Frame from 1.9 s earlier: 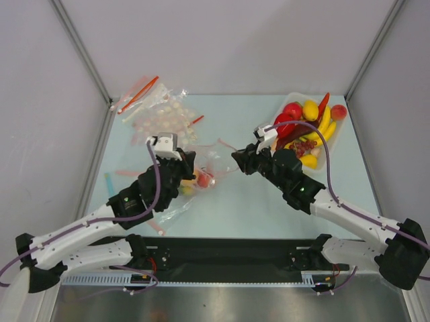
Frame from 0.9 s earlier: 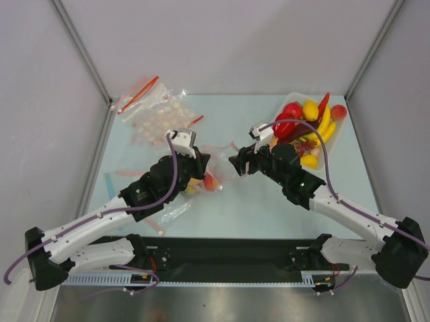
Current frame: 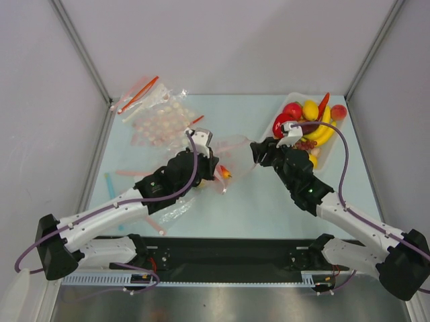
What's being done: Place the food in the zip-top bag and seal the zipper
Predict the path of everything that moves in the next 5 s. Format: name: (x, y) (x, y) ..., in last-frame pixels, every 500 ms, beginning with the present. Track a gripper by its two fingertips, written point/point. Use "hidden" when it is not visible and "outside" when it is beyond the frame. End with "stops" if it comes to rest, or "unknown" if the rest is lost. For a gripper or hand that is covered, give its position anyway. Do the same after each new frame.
clear dotted zip-top bag: (224, 164) (221, 163) (220, 163) (220, 163) (220, 163) (219, 163) (219, 163) (219, 163) (217, 165) stops
red bell pepper: (284, 125) (284, 125) (284, 125) (284, 125) (283, 127) (284, 129) (266, 135) (247, 146) (230, 163) (218, 167) (217, 167)
robot's left gripper: (217, 158)/(217, 158) (210, 156)/(210, 156) (209, 156)/(209, 156) (210, 157)/(210, 157) (210, 157)/(210, 157) (209, 156)/(209, 156) (209, 157)/(209, 157) (210, 157)/(210, 157) (215, 159)/(215, 159) (208, 155)/(208, 155) (205, 154)/(205, 154)
robot's right gripper: (252, 143)/(262, 142) (266, 136)/(286, 138) (295, 121)/(310, 137) (290, 119)/(303, 134) (279, 117)/(293, 130) (280, 120)/(292, 131) (279, 114)/(292, 123) (234, 156)/(245, 143) (221, 159)/(234, 145) (219, 162)/(235, 147) (248, 137)/(271, 131)

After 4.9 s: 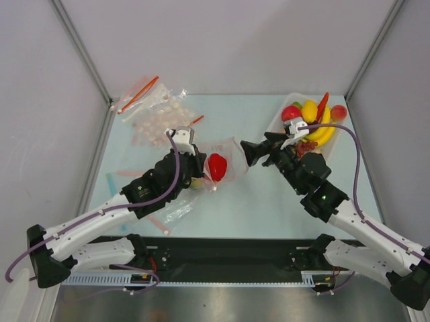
clear dotted zip-top bag: (215, 166) (215, 166) (214, 166) (213, 166) (213, 166) (213, 166) (213, 166) (213, 166) (220, 171) (231, 182) (241, 181)
red bell pepper: (217, 167) (217, 167) (216, 168) (215, 168) (215, 168) (215, 168) (215, 168) (215, 168) (220, 171) (231, 183) (249, 186)
dark red meat slab with orange rind: (294, 135) (294, 135) (294, 135) (294, 135) (293, 135) (294, 135) (303, 133) (297, 141) (286, 139) (269, 147) (259, 151)
green-yellow mango: (196, 181) (196, 181) (194, 181) (193, 181) (193, 181) (193, 181) (193, 181) (193, 181) (197, 181) (203, 184) (221, 195)
red apple: (292, 115) (292, 115) (292, 115) (292, 115) (292, 115) (290, 119) (286, 129) (286, 129) hidden hidden (286, 129)
yellow oval fruit: (310, 111) (310, 111) (310, 111) (310, 111) (310, 111) (309, 110) (310, 120) stops
robot's left gripper: (205, 154)/(205, 154) (205, 154)/(205, 154) (204, 155)/(204, 155) (201, 154)/(201, 154) (201, 154)/(201, 154) (201, 154)/(201, 154) (201, 154)/(201, 154) (201, 155)/(201, 155) (211, 160)/(211, 160) (228, 169)/(228, 169) (234, 160)/(234, 160)
robot's right gripper: (242, 141)/(265, 133) (294, 126)/(312, 138) (294, 129)/(309, 143) (300, 131)/(312, 147) (302, 122)/(309, 135) (303, 128)/(305, 131) (315, 125)/(317, 128) (306, 130)/(308, 132) (293, 128)/(295, 128) (271, 143)/(272, 140) (257, 151)/(259, 148)

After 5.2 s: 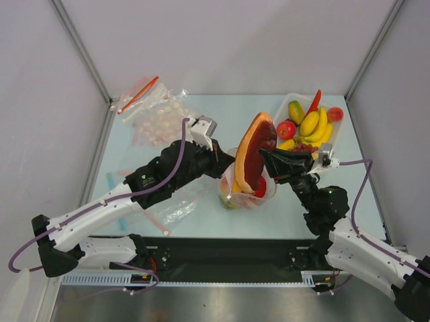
clear dotted zip-top bag: (245, 181) (224, 173) (219, 172) (221, 174) (220, 174) (220, 174) (219, 175) (223, 175) stops
red bell pepper: (256, 187) (231, 183) (221, 183) (221, 185) (222, 185) (222, 185) (223, 186) (229, 186) (231, 186) stops
dark red meat slab with orange rind: (255, 153) (237, 160) (227, 172) (226, 176) (226, 174) (226, 172) (226, 172) (230, 172) (229, 172) stops
green-yellow mango: (228, 200) (206, 190) (198, 186) (199, 184) (199, 184) (198, 183) (197, 181) (203, 178) (210, 175) (210, 176) (210, 180)
yellow-orange round fruit: (230, 186) (211, 179) (204, 177) (204, 177) (204, 177) (204, 176) (205, 177) (211, 181) (215, 189) stops
robot's left gripper: (234, 158)/(234, 158) (222, 147)/(222, 147) (218, 150)/(218, 150) (218, 150)/(218, 150) (216, 152)/(216, 152) (217, 151)/(217, 151) (218, 152)/(218, 152) (234, 157)/(234, 157) (229, 151)/(229, 151) (215, 151)/(234, 153) (199, 164)/(219, 178)
robot's right gripper: (260, 147)/(262, 145) (239, 155)/(242, 152) (230, 159)/(239, 150) (221, 167)/(229, 151) (220, 171)/(222, 166) (234, 161)/(234, 160) (232, 159)/(233, 159) (250, 155)/(250, 155) (239, 162)/(239, 162) (232, 162)/(232, 162) (232, 158)/(232, 157)

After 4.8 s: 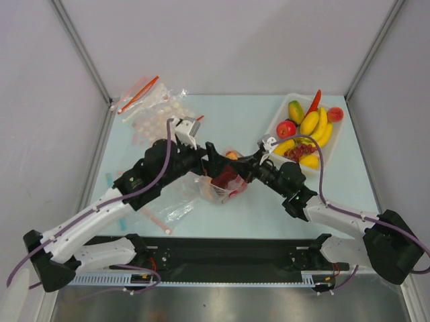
clear dotted zip-top bag: (223, 177) (226, 175) (227, 173) (227, 172) (227, 172) (228, 170) (237, 168) (246, 174) (266, 178) (270, 178) (270, 178)
red bell pepper: (234, 186) (235, 185) (237, 184) (238, 183) (238, 182) (239, 181) (246, 177) (259, 185) (267, 177) stops
dark red meat slab with orange rind: (225, 174) (227, 171) (227, 169) (227, 170) (228, 171) (229, 170) (240, 168) (250, 175) (271, 175) (275, 175) (275, 175)
green-yellow mango: (209, 179) (210, 182) (211, 184) (211, 184) (211, 184) (212, 184) (221, 183) (229, 194) (243, 199) stops
yellow-orange round fruit: (211, 190) (214, 188) (215, 187) (215, 187) (215, 187) (217, 183) (225, 170) (235, 179) (250, 184) stops
robot's left gripper: (209, 152)/(229, 160) (201, 165)/(220, 182) (214, 172)/(215, 173) (209, 167)/(211, 168) (208, 168)/(209, 169) (207, 168)/(209, 169) (212, 168)/(214, 170) (215, 172)/(216, 174) (208, 167)/(225, 187) (237, 188)/(247, 216) (267, 193)/(277, 218)
robot's right gripper: (230, 160)/(230, 160) (235, 155)/(235, 155) (231, 156)/(235, 154) (237, 152)/(248, 146) (250, 151)/(258, 149) (247, 154)/(247, 154) (270, 143)/(270, 143) (276, 143)/(276, 143) (298, 139)/(298, 139) (294, 138)/(294, 138) (293, 139)/(293, 139)

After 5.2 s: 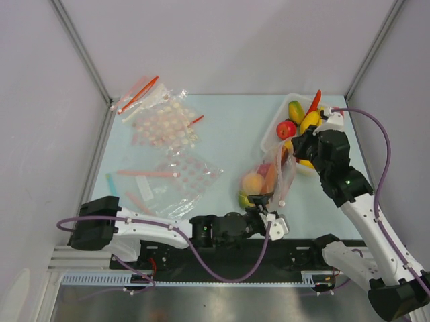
clear dotted zip-top bag: (270, 178) (269, 172) (240, 202) (235, 206) (231, 208) (228, 212) (227, 212) (223, 209) (219, 202) stops
red bell pepper: (269, 174) (268, 174) (236, 214) (233, 218) (230, 220) (227, 222) (227, 221) (226, 220) (222, 217) (225, 215) (225, 215)
dark red meat slab with orange rind: (275, 174) (277, 168) (240, 205) (238, 209) (235, 210) (234, 214) (233, 214) (229, 212) (223, 208) (226, 205) (226, 206)
green-yellow mango: (247, 200) (245, 195) (203, 212) (200, 215) (199, 217) (199, 219) (199, 217) (197, 213) (191, 206) stops
yellow-orange round fruit: (253, 184) (252, 182) (217, 207) (215, 209) (214, 209) (215, 210) (214, 209) (211, 205) (207, 193) stops
robot's left gripper: (274, 194)/(283, 214) (270, 192)/(270, 192) (240, 184)/(240, 184) (236, 189)/(236, 189) (235, 192)/(235, 192) (236, 195)/(236, 195) (235, 194)/(235, 194) (221, 191)/(221, 191) (186, 173)/(186, 173) (152, 165)/(160, 168) (195, 167)/(215, 188)
robot's right gripper: (294, 139)/(294, 139) (294, 139)/(297, 140) (286, 147)/(299, 143) (253, 179)/(256, 168) (237, 196)/(238, 182) (235, 194)/(236, 188) (235, 194)/(235, 194) (233, 191)/(233, 191) (234, 185)/(234, 185) (240, 178)/(240, 178) (239, 181)/(239, 181)

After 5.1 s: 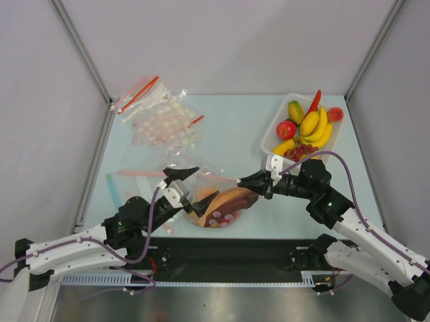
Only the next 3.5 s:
clear dotted zip-top bag: (220, 201) (220, 203) (209, 199) (201, 195) (226, 183) (265, 160) (271, 189) (280, 207)
red bell pepper: (225, 215) (224, 216) (214, 213) (209, 209) (237, 197) (266, 179) (275, 186) (280, 193)
dark red meat slab with orange rind: (226, 206) (226, 207) (210, 202) (201, 198) (229, 187) (267, 168) (279, 191) (285, 209)
green-yellow mango: (193, 209) (194, 211) (187, 208) (181, 207) (210, 199) (233, 178) (238, 192) (244, 207)
small red-yellow fruit: hidden hidden (204, 220) (198, 216) (228, 206) (254, 187) (249, 199) (255, 199)
yellow-orange round fruit: (208, 196) (208, 200) (196, 193) (188, 190) (214, 184) (248, 162) (257, 185) (267, 204)
robot's left gripper: (201, 169)/(219, 191) (216, 182)/(216, 182) (177, 173)/(177, 173) (171, 171)/(172, 171) (176, 161)/(201, 170) (171, 160)/(196, 168) stops
robot's right gripper: (239, 181)/(239, 181) (238, 182)/(238, 182) (237, 180)/(237, 180) (238, 178)/(238, 178) (261, 150)/(261, 150) (311, 145)/(313, 146) (319, 136)/(336, 152) (326, 136)/(341, 154)

